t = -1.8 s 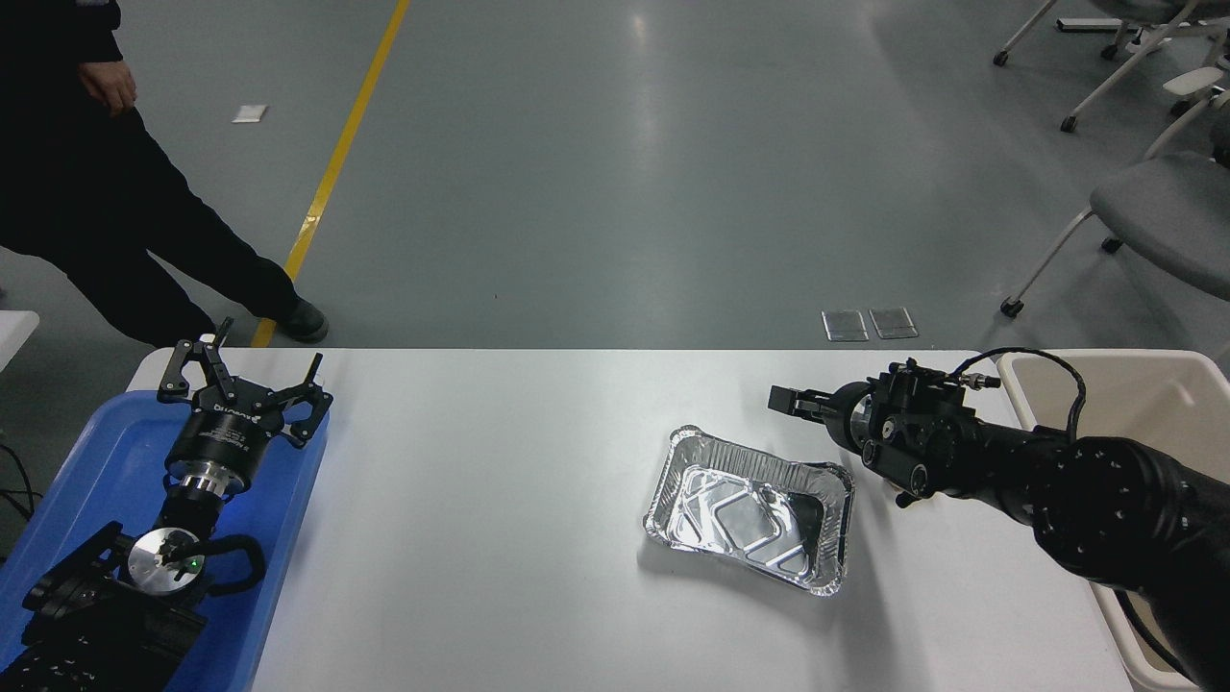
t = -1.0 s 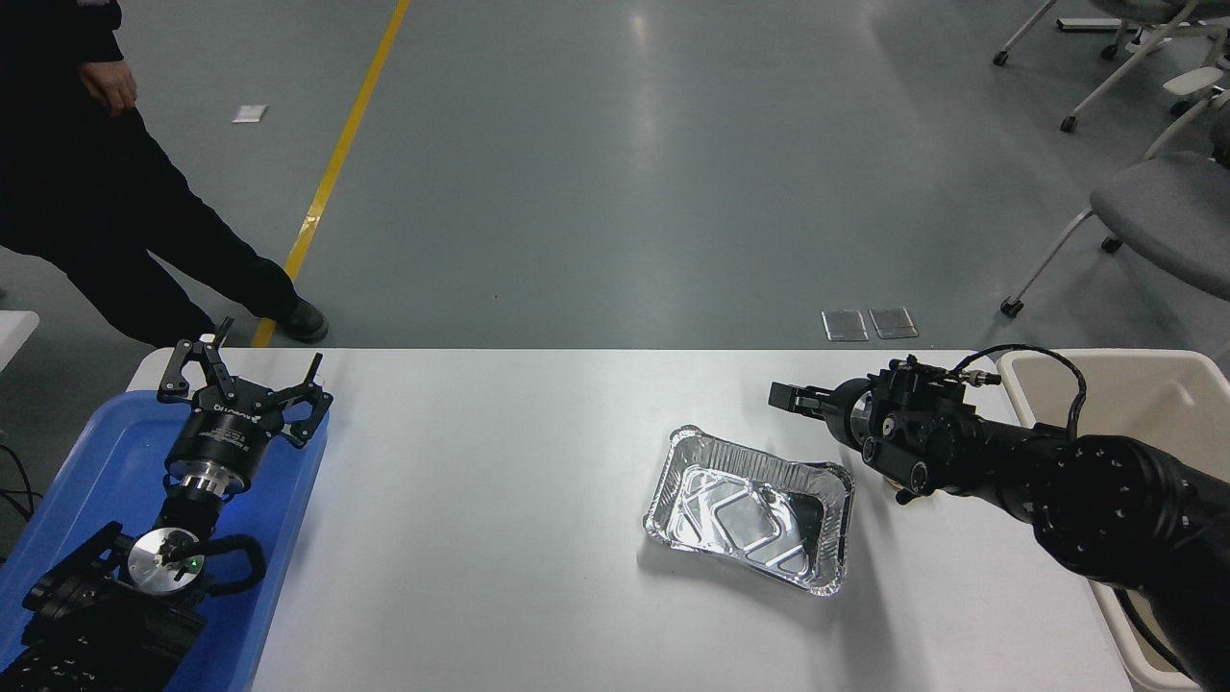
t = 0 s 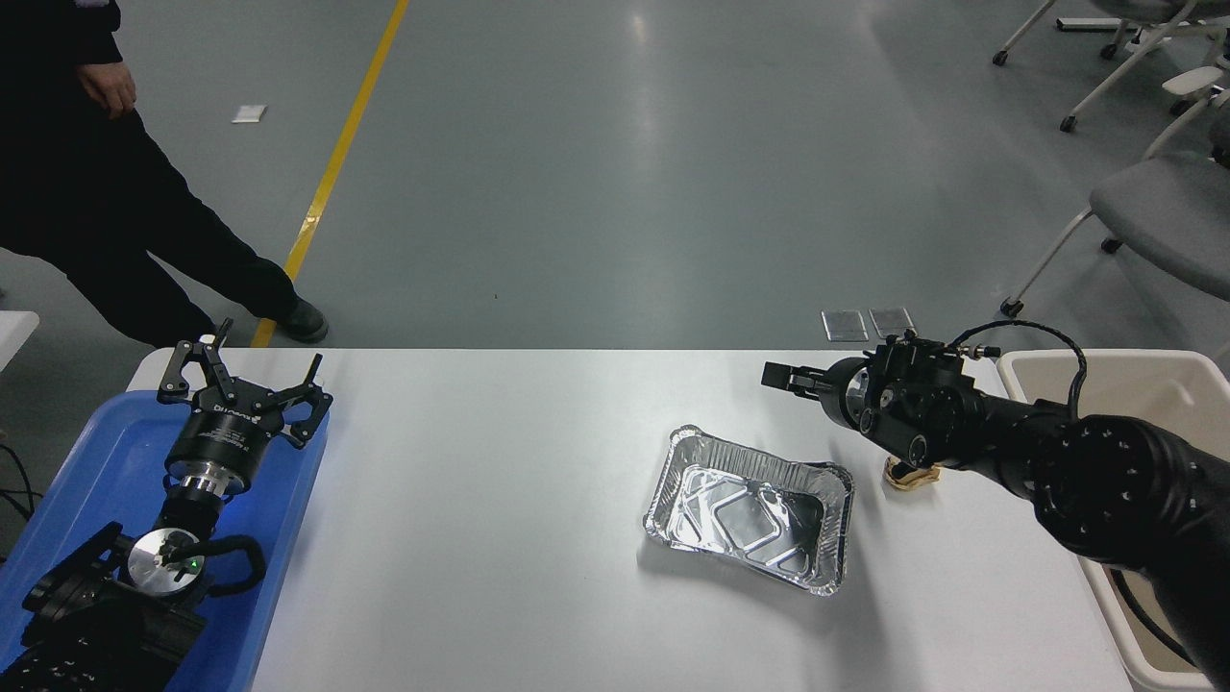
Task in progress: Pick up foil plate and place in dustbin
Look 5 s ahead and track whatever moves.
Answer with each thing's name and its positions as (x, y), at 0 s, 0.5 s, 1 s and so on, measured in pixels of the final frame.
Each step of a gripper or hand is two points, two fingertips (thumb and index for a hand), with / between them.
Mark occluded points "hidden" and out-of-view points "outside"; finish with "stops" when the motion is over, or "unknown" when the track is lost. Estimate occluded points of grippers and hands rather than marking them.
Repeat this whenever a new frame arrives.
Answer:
aluminium foil tray: (750, 511) (750, 511) (750, 511) (750, 511) (750, 511) (750, 511) (750, 511) (750, 511) (750, 510) (750, 498) (739, 452)
robot's right gripper: (779, 375)/(844, 390) (720, 363)/(790, 374) (757, 359)/(844, 369) (827, 282)/(936, 289) (859, 325)/(968, 334) (854, 474)/(949, 490) (828, 511)/(906, 538) (804, 517)/(871, 547) (829, 541)/(829, 541) (832, 542)/(832, 542) (831, 496)/(831, 496)

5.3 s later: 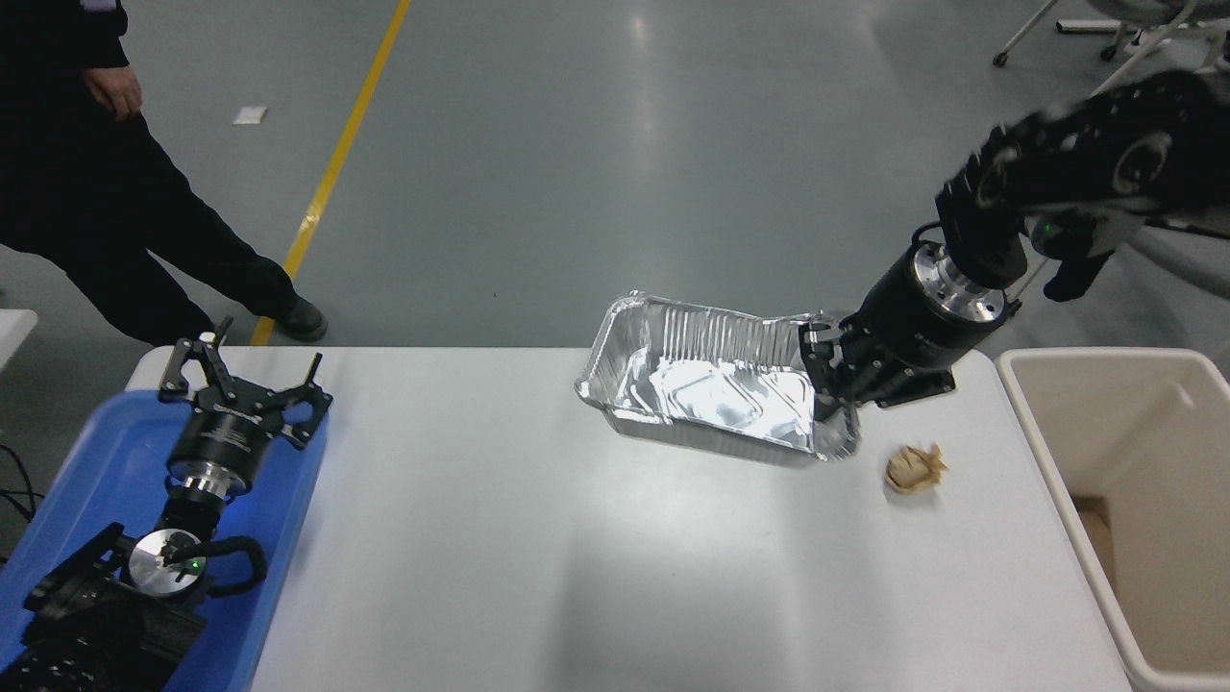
aluminium foil tray: (721, 381) (717, 293) (820, 243) (1113, 252) (1218, 379) (1228, 422) (1228, 445) (1228, 476) (1172, 544) (1102, 600) (1107, 604)
human hand: (138, 100)/(135, 113) (138, 96)/(135, 110) (140, 94)/(136, 108) (135, 98)/(131, 111) (140, 91)/(134, 110) (36, 81)/(32, 98) outside outside outside outside outside
robot's right gripper: (831, 426)/(831, 426) (847, 320)/(847, 320) (949, 282)/(949, 282) outside outside outside outside outside outside outside (1137, 403)/(1228, 454)

